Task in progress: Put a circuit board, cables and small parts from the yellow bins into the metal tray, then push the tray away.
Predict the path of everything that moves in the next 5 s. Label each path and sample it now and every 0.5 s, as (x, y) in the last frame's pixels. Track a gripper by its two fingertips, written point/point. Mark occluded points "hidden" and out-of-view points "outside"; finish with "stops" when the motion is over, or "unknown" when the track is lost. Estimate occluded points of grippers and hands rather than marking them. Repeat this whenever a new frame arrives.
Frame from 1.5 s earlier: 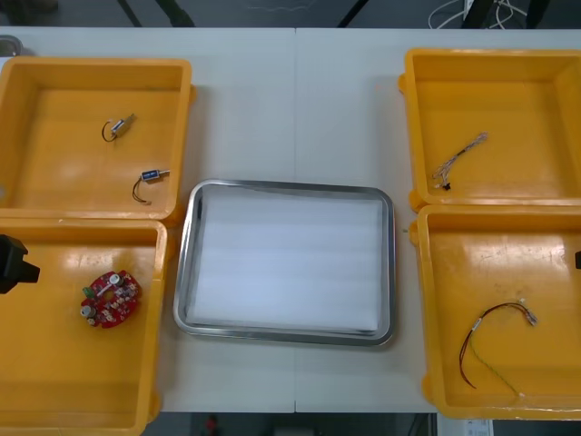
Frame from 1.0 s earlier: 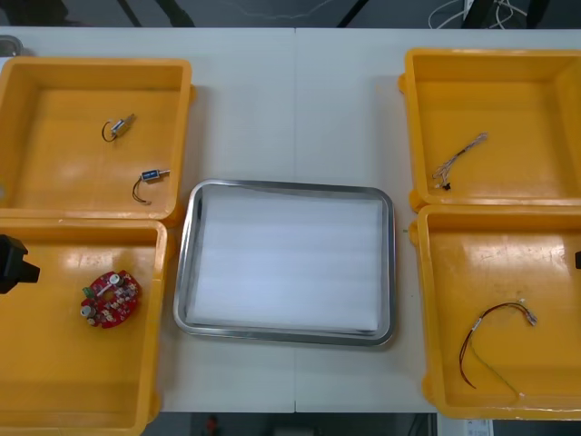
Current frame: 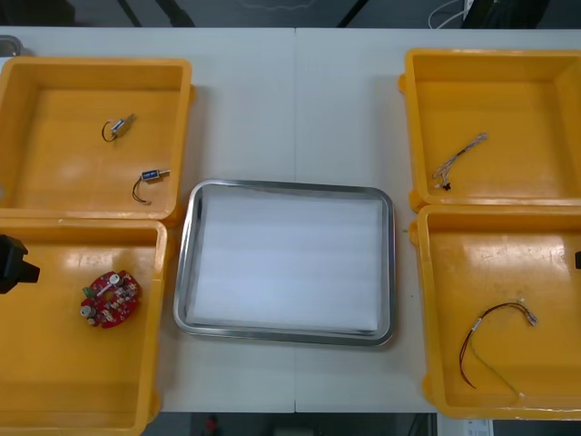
robot's left gripper: (34, 278)/outside (34, 278)/outside (34, 278)/outside (34, 278)/outside (34, 278)/outside (40, 290)/(7, 290) (56, 289)/(22, 293) (78, 288)/(45, 301) (89, 295)/(61, 312) (96, 303)/(68, 320) (89, 313)/(72, 324)
robot's right gripper: (576, 263)/outside (576, 263)/outside (576, 263)/outside (576, 263)/outside (576, 263)/outside (579, 272)/outside (542, 280)/(577, 295) (515, 315)/(551, 331) (490, 304)/(521, 322) (467, 310)/(496, 327) (460, 320)/(486, 338)

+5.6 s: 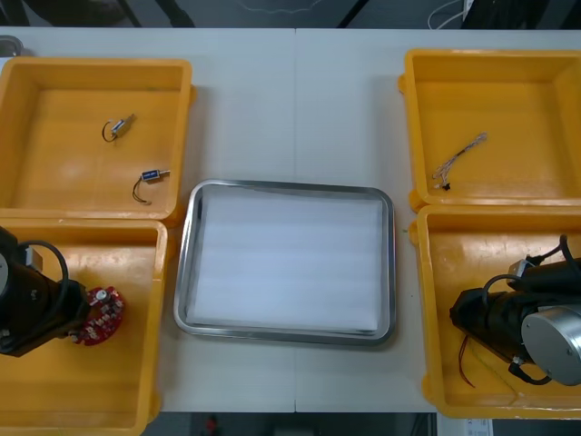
red circuit board: (94, 316) (93, 287) (138, 264) (171, 270) (198, 283) (219, 292) (214, 289) stops
red, black and yellow cable: (492, 341) (492, 341) (520, 342) (542, 317) (559, 285) (571, 260) (554, 260) (523, 258) (445, 261) (363, 257) hidden
robot's left gripper: (76, 327)/(67, 332) (66, 301)/(55, 305) (112, 263)/(101, 265) (161, 271)/(151, 270) (192, 280)/(182, 278) (204, 290)/(195, 288) (216, 288)/(187, 284) (218, 275)/(187, 272) (172, 212)/(139, 217) (106, 177)/(76, 176) (104, 135)/(77, 129)
robot's right gripper: (455, 316)/(480, 334) (468, 325)/(469, 326) (514, 329)/(515, 330) (552, 297)/(554, 297) outside (566, 262)/(567, 261) (556, 261)/(557, 260) (526, 261)/(527, 260) (448, 263)/(448, 262) (354, 259)/(355, 257) (333, 273)/(333, 272)

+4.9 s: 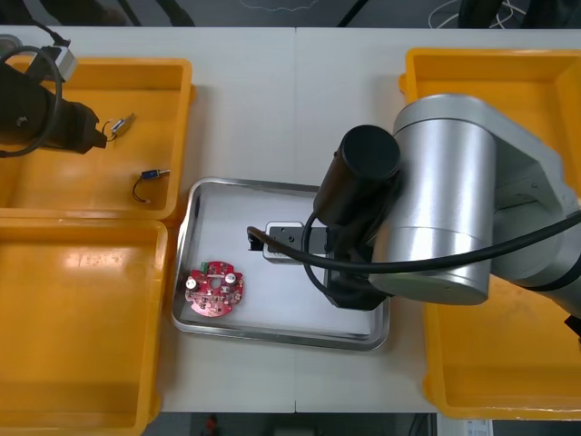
robot's left gripper: (103, 143)/(75, 140) (115, 123)/(89, 118) (125, 125)/(101, 120) (135, 131)/(112, 126) (125, 138)/(117, 136) (99, 134)/(90, 132) (107, 136)/(98, 133) (172, 150)/(162, 148) (199, 208)/(189, 207) (226, 223)/(216, 222) (232, 225)/(208, 222)
robot's right gripper: (339, 267)/(339, 266) (323, 296)/(323, 295) (319, 310)/(320, 305) (319, 310)/(324, 280) (322, 273)/(333, 243) (345, 211)/(363, 182) (429, 151)/(457, 133) (462, 141)/(496, 141) (478, 126)/(510, 137) (474, 125)/(497, 146) (465, 114)/(484, 136)

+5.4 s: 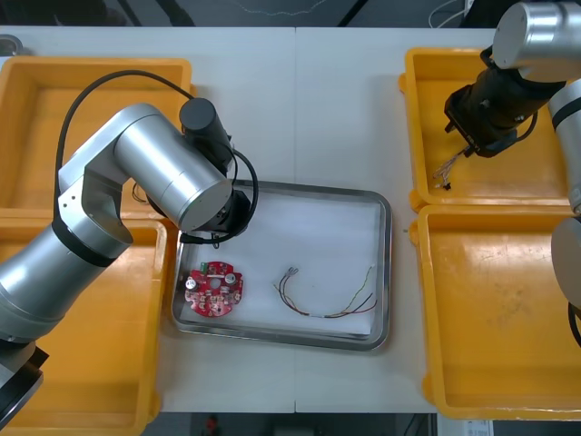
small blue solenoid with wires: (149, 182) hidden (149, 182) (149, 182) (149, 182) (149, 182) (149, 182) (149, 182) (149, 182) (143, 179) (127, 174)
thin grey twisted cable: (457, 161) (457, 161) (457, 161) (460, 148) (467, 126) (454, 106) (410, 112) (369, 155) hidden (325, 227) (325, 227)
robot's left gripper: (236, 223)/(208, 219) (229, 212)/(198, 209) (199, 193)/(169, 185) (168, 176)/(143, 166) (158, 167)/(142, 149) (160, 168)/(145, 154) (168, 181)/(155, 164) (169, 183)/(156, 166) (163, 183)/(150, 165) (155, 177)/(150, 172) (137, 175)/(133, 169)
robot's right gripper: (449, 135)/(465, 156) (440, 154)/(456, 175) (440, 152)/(455, 172) (449, 164)/(450, 164) (473, 146)/(473, 146) (455, 91)/(455, 91) (414, 125)/(415, 125) (384, 167)/(385, 167) (329, 207)/(329, 206) (333, 227)/(333, 227) (337, 246)/(344, 218)

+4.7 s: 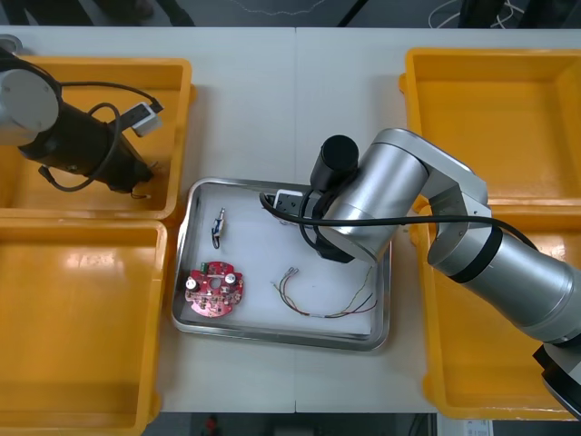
small blue solenoid with wires: (141, 178) (123, 173) (138, 174) (194, 183) (231, 224) (243, 237) (248, 242) stops
robot's left gripper: (152, 178)/(148, 172) (130, 169)/(125, 164) (134, 179)/(126, 175) (198, 176)/(188, 175) (236, 225)/(227, 223) (250, 235)/(241, 234) (262, 239)/(237, 236) (262, 236)/(233, 233) (238, 192)/(205, 194) (163, 181)/(131, 178) (94, 210)/(60, 211)
robot's right gripper: (330, 237)/(334, 219) (345, 248)/(353, 220) (350, 186)/(366, 155) (418, 167)/(448, 144) (502, 186)/(539, 175) (552, 223)/outside (562, 243)/outside (557, 248)/outside (523, 252)/(556, 249) (445, 249)/(472, 233) (401, 281)/(421, 255)

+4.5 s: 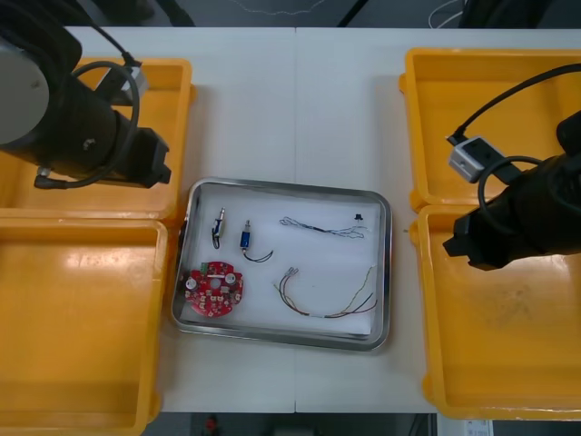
red circuit board: (214, 289) (214, 289) (214, 289) (214, 289) (214, 289) (214, 289) (214, 289) (220, 279) (228, 263) (223, 248) (222, 225)
small solenoid with wires: (218, 228) (218, 228) (218, 228) (218, 228) (218, 228) (218, 228) (218, 228) (228, 220) (235, 203) (226, 191) (221, 170)
small blue solenoid with wires: (250, 243) (250, 243) (250, 243) (250, 243) (250, 243) (250, 243) (250, 243) (259, 236) (266, 220) (257, 204) (253, 180)
red, black and yellow cable: (324, 298) (324, 298) (324, 298) hidden (324, 298) (324, 298) (324, 298) (330, 296) (338, 278) (332, 255) (330, 224)
thin grey twisted cable: (325, 227) hidden hidden (325, 227) (325, 227) (325, 227) (325, 227) (335, 227) (341, 210) (330, 187) (323, 161)
metal tray: (283, 263) (283, 263) (283, 263) (283, 263) (283, 263) (283, 263) (283, 263) (290, 260) (296, 242) (289, 221) (286, 195)
robot's left gripper: (163, 181)/(131, 178) (94, 210)/(60, 211) (66, 259)/(31, 257) stops
robot's right gripper: (445, 249)/(472, 233) (401, 281)/(421, 255) (332, 293)/(348, 262) (287, 325)/(298, 293) (274, 343)/(282, 311) (275, 345)/(283, 314) (275, 346)/(283, 315) (278, 336)/(280, 326) (289, 315)/(291, 306) (287, 294)/(288, 286) (289, 259)/(289, 252)

